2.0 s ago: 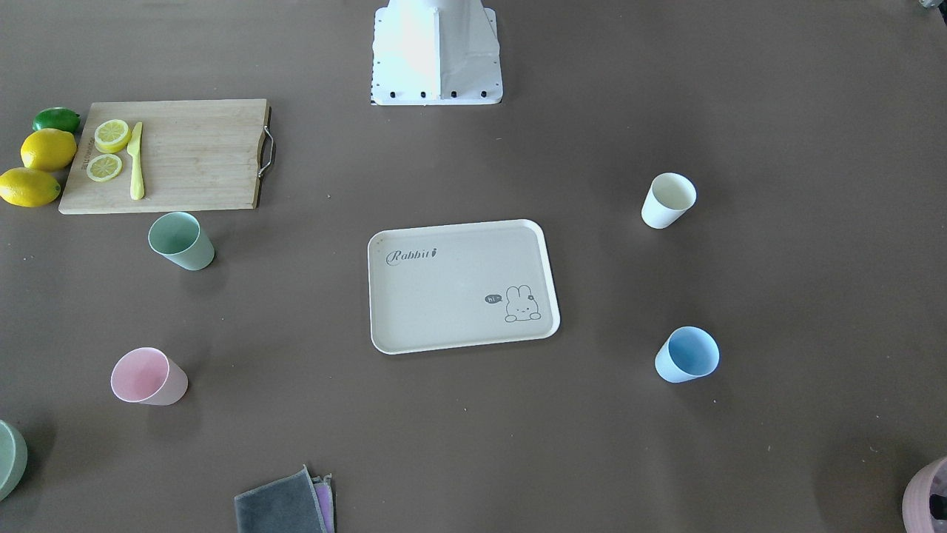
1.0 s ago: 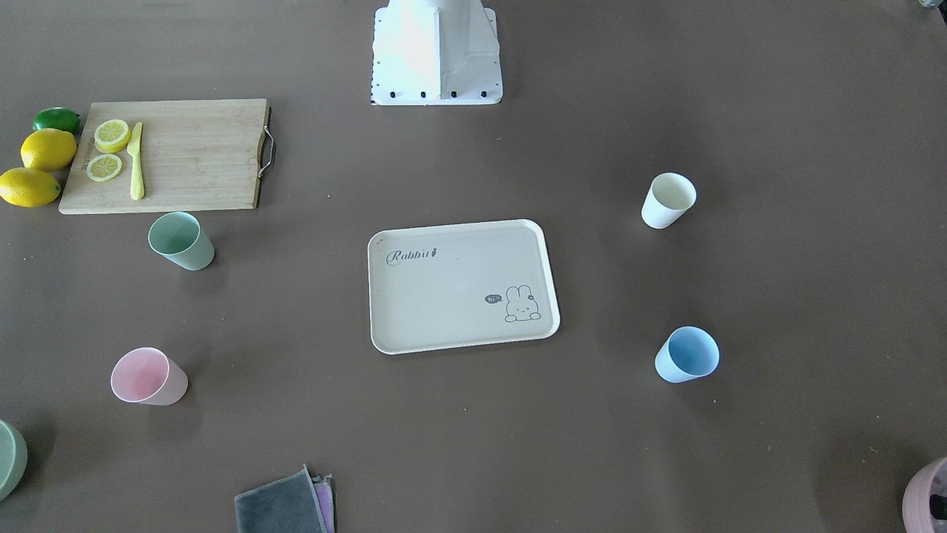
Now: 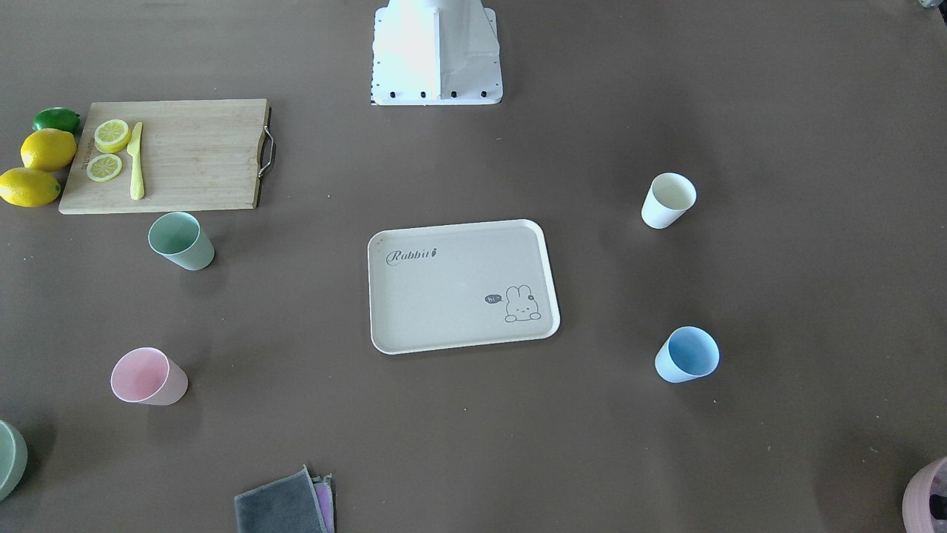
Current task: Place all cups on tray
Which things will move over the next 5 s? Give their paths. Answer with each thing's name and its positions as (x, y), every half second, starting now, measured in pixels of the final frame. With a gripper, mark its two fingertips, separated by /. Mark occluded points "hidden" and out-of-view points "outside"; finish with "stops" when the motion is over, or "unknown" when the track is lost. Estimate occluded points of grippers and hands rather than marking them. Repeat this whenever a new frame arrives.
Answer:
green cup: (180, 241) (180, 241) (180, 241) (180, 241) (180, 241) (180, 241) (191, 231) (227, 238) (266, 235) (305, 232) (336, 231)
cream cup: (669, 200) (669, 200) (669, 200) (669, 200) (669, 200) (669, 200) (669, 200) (669, 200) (669, 200) (669, 200) (648, 202)
robot's left gripper: outside outside outside/(909, 178) (928, 189)/(873, 180) (924, 184)/(869, 175) (922, 178)/(868, 170) (874, 174)/(823, 170) (778, 174)/(734, 175) (724, 186)/(682, 187) (705, 196)/(675, 197) (677, 199)/(676, 199)
robot's right gripper: outside outside (71, 195)/(12, 214) (145, 208)/(95, 224) (165, 231)/(125, 244) (172, 238)/(147, 247) (174, 237)/(172, 238) (213, 245)/(211, 245) (242, 244)/(240, 245) (281, 238)/(279, 238) (321, 235)/(319, 236)

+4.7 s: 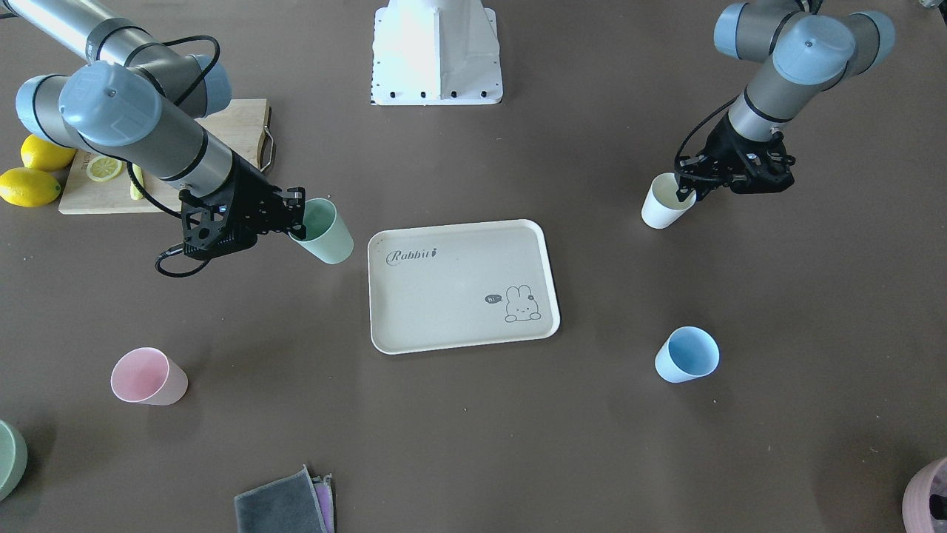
green cup: (321, 231) (347, 231) (373, 231) (389, 231) stops
cream cup: (669, 200) (632, 204) (595, 209) (533, 222) (522, 227) (513, 232) stops
pink cup: (148, 378) (148, 378) (148, 378) (148, 378) (148, 378) (148, 378) (148, 378) (148, 378) (162, 378) (217, 377) (294, 353)
robot's left gripper: (699, 197)/(677, 198) (655, 201)/(654, 201) (568, 214)/(566, 214) (534, 226)/(532, 226) (560, 234)/(529, 237) (640, 253)/(585, 255) (695, 265)/(638, 267) (704, 266)/(646, 268) (769, 296)/(707, 297) (776, 329)/(718, 332) (732, 339)/(682, 341)
robot's right gripper: (302, 235)/(301, 236) (337, 237)/(335, 237) (367, 232)/(366, 233) (381, 234)/(355, 239) (310, 264)/(255, 272) (174, 325)/(109, 332) (135, 378)/(75, 380) (146, 375)/(95, 377) (141, 375)/(127, 375) (200, 379)/(198, 379) (305, 354)/(303, 354)

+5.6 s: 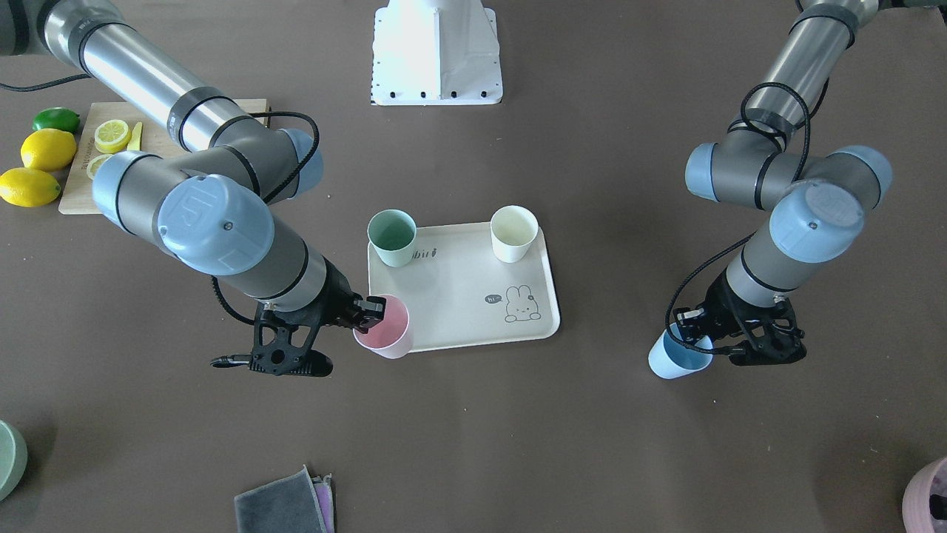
pink cup: (383, 326) (396, 323) (409, 321) stops
blue cup: (681, 351) (618, 324) (555, 297) (534, 286) stops
robot's left gripper: (700, 344)/(688, 344) (647, 336)/(646, 336) (569, 294)/(567, 294) (559, 279)/(548, 280) (683, 257)/(625, 256) (858, 234)/(793, 229) outside/(915, 182) outside/(922, 178) outside/(922, 187) outside/(925, 195) outside/(925, 199)
robot's right gripper: (369, 324)/(367, 324) (391, 313)/(388, 313) (410, 302)/(363, 304) (403, 294)/(347, 297) (312, 317)/(254, 321) (117, 338)/(54, 350) outside outside outside outside outside

